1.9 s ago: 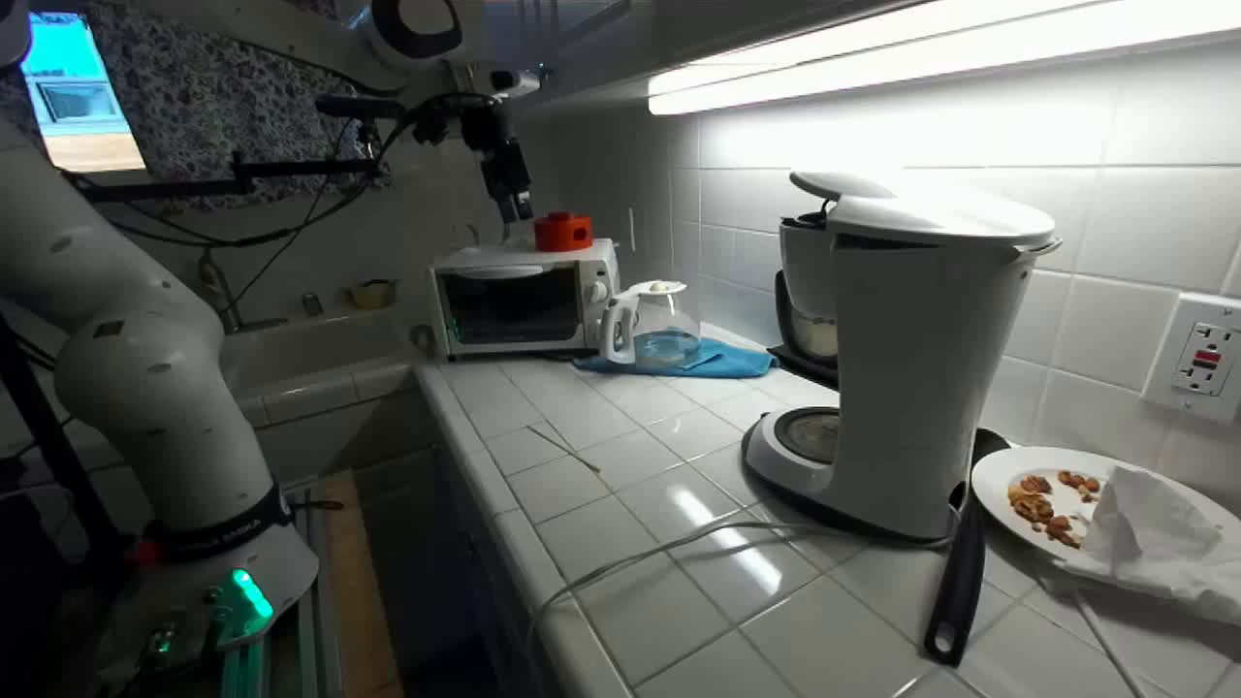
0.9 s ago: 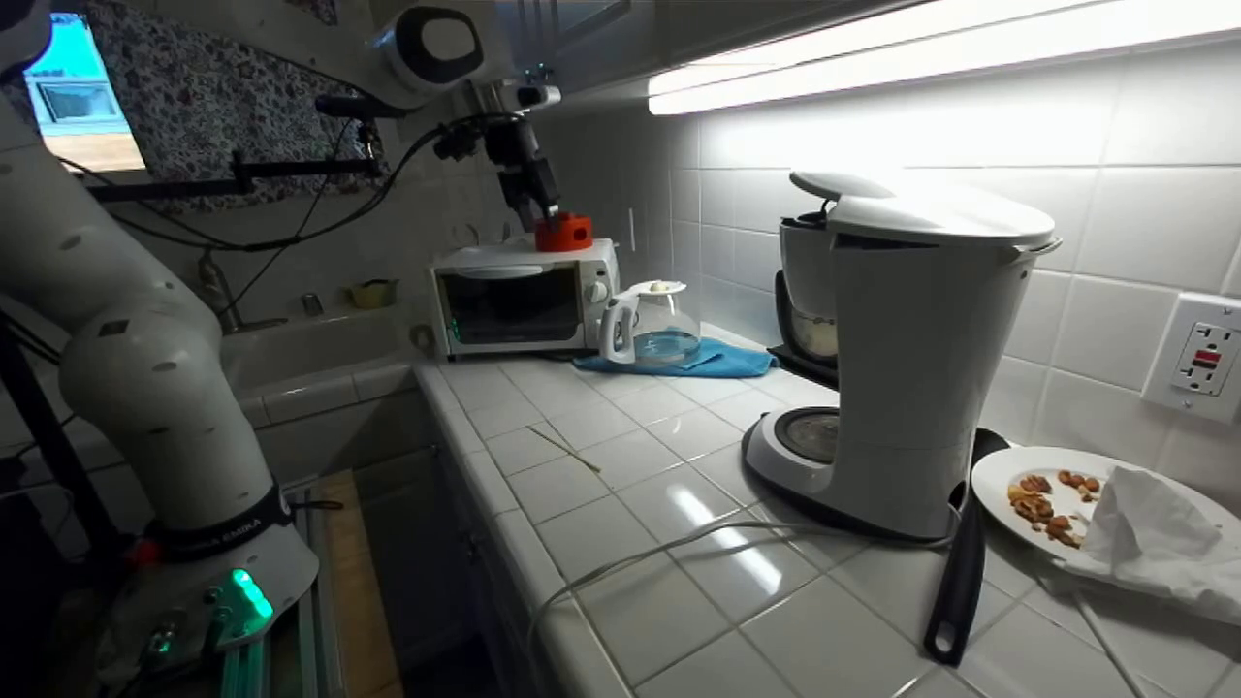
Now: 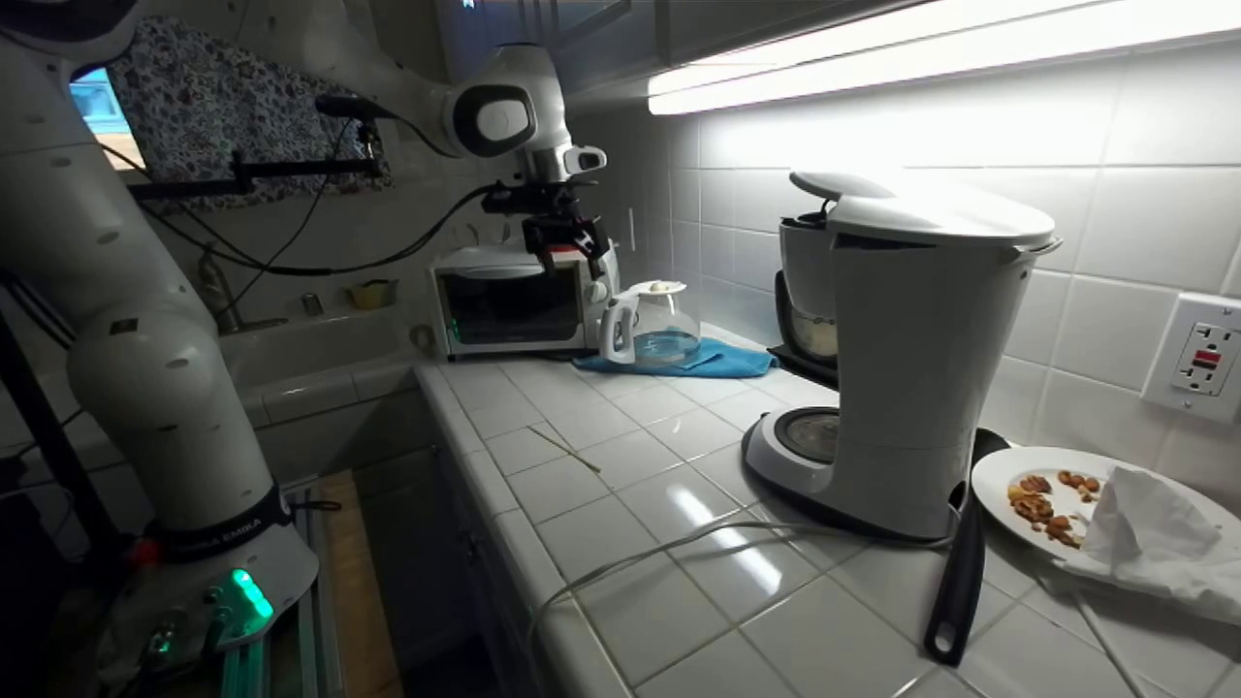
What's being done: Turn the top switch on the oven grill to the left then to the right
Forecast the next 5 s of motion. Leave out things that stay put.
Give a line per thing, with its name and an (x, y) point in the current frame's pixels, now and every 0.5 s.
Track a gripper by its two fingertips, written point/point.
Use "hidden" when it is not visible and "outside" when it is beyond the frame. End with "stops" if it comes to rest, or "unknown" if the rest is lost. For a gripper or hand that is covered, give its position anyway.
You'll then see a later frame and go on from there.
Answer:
gripper: (595, 278)/(554, 276) (603, 286)/(561, 282) (611, 287)/(570, 282) (609, 295)/(580, 291) (600, 296)/(593, 295) (600, 296)/(594, 295) (602, 294)/(596, 295) (606, 292)/(596, 294) (623, 283)/(594, 291) stops

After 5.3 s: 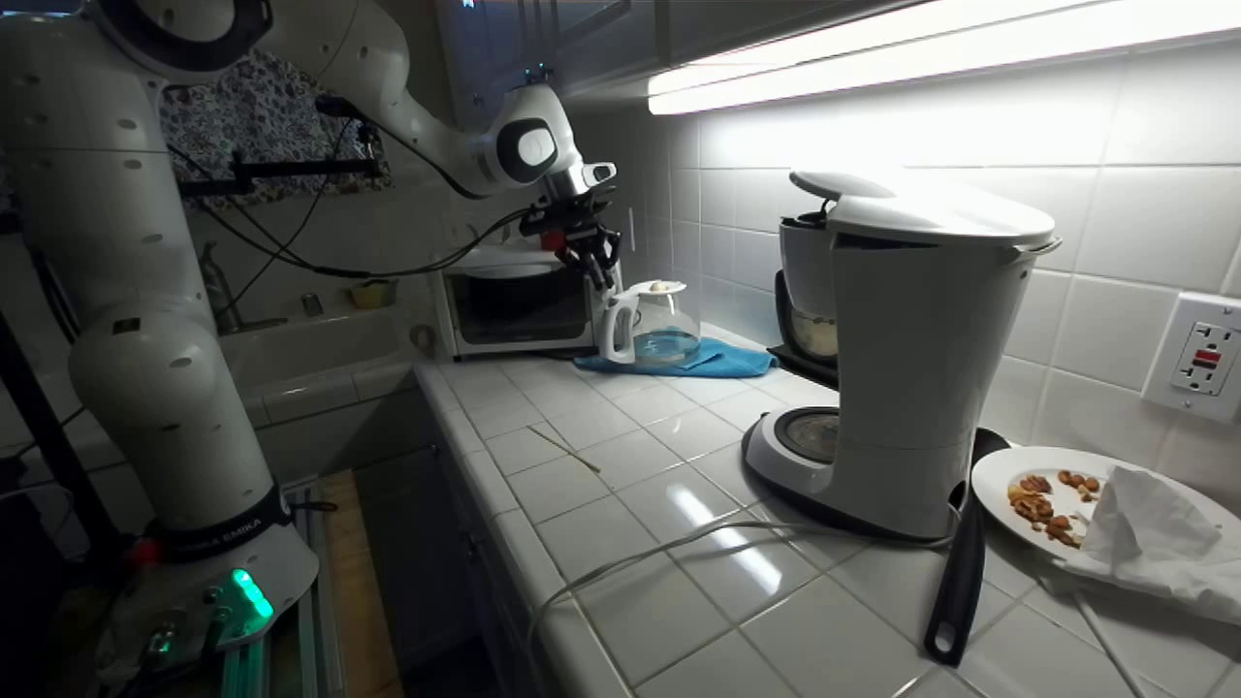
gripper: (612, 286)/(602, 288) (610, 286)/(603, 287) (609, 286)/(603, 287) (608, 284)/(602, 286) (605, 284)/(599, 286) (600, 284)/(594, 286) (594, 285)/(589, 288) (584, 288)/(579, 291) (585, 287)/(572, 294) (588, 284)/(555, 297) (592, 292)/(553, 295)

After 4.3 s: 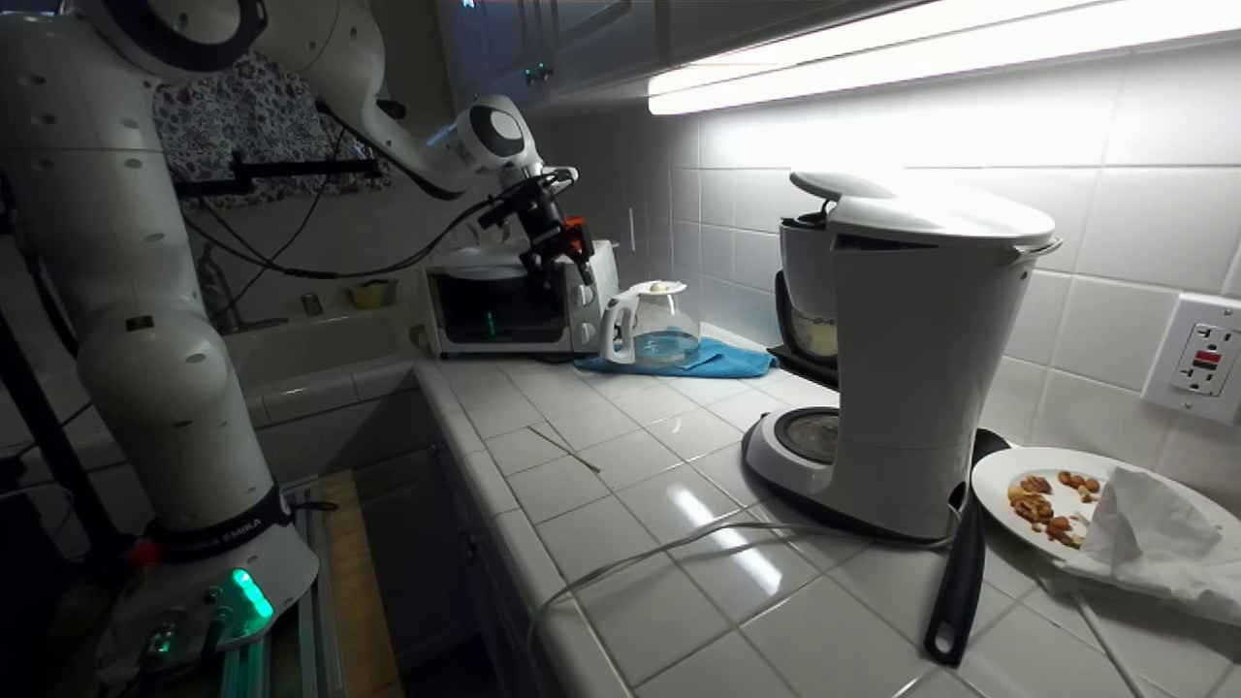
gripper: (589, 283)/(563, 296) (591, 290)/(553, 296) (590, 294)/(557, 294) (597, 292)/(561, 291) (594, 295)/(565, 293) (589, 295)/(581, 295) (588, 296)/(582, 295) (583, 298)/(577, 297) (577, 300)/(572, 298) stops

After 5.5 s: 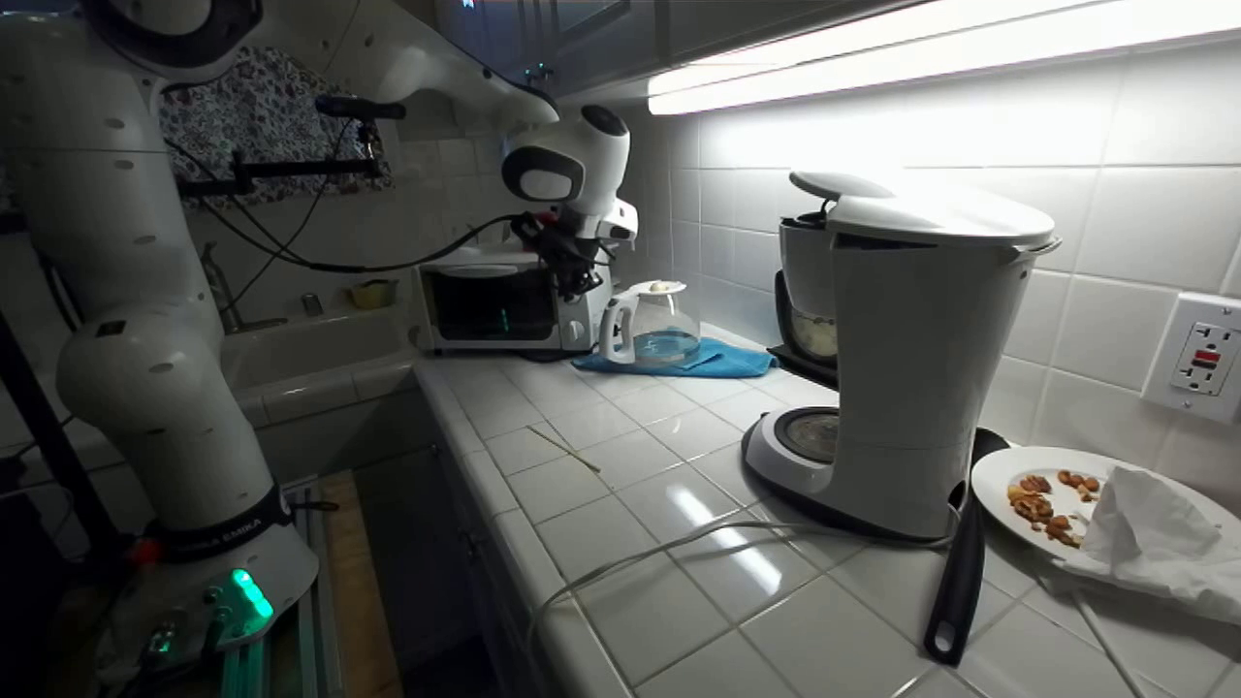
gripper: (567, 301)/(563, 297) (564, 302)/(560, 297) (560, 302)/(557, 297) (559, 302)/(557, 296) (559, 301)/(557, 296) (558, 301)/(556, 296) (550, 313)/(545, 296) (551, 327)/(540, 294) (543, 312)/(524, 284) (545, 294)/(521, 279) (545, 274)/(516, 263)

